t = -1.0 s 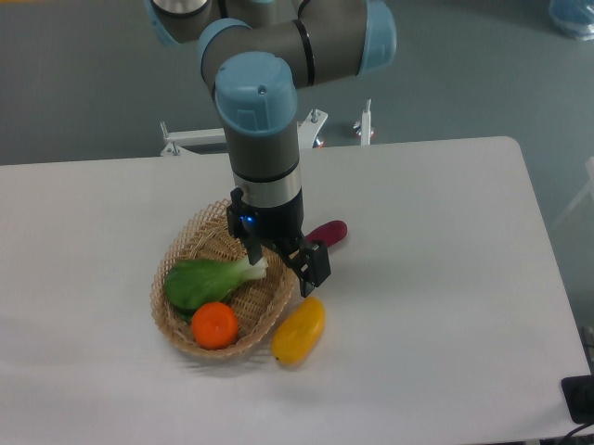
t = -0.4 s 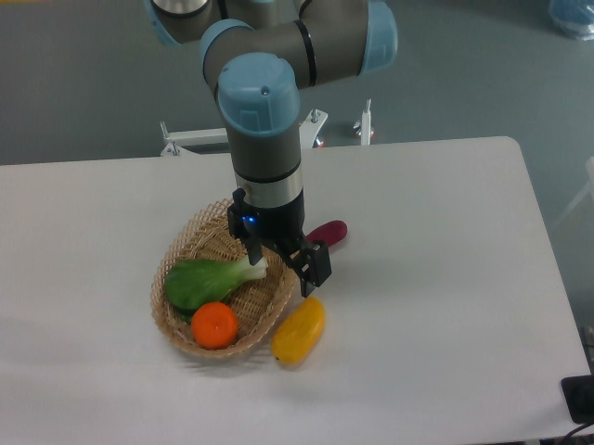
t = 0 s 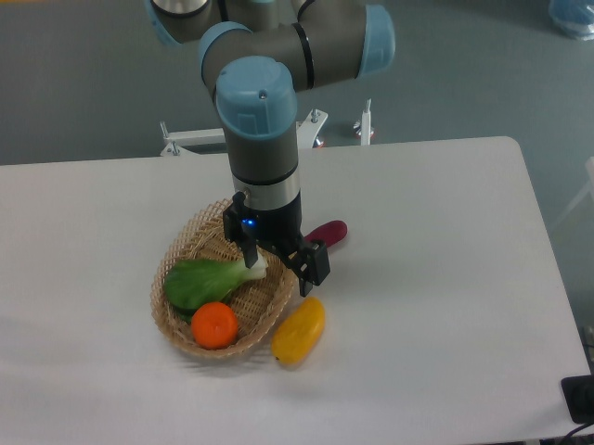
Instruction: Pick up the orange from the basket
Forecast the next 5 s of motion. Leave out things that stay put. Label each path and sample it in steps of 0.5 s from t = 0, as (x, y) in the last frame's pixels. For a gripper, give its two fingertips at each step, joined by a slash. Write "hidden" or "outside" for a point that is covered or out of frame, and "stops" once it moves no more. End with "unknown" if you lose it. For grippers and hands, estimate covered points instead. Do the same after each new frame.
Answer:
orange: (214, 325) (214, 325) (214, 325) (214, 325) (214, 325) (214, 325) (214, 325) (211, 327) (210, 326) (236, 321) (308, 304)
gripper: (303, 291)/(253, 265) (283, 297)/(227, 276) (239, 309)/(187, 289) (240, 324)/(192, 305) (236, 328)/(189, 309) (235, 329)/(188, 310) (235, 330)/(189, 311) (236, 332)/(190, 313) (228, 330)/(196, 316) (238, 328)/(205, 314) (321, 314)/(287, 298)

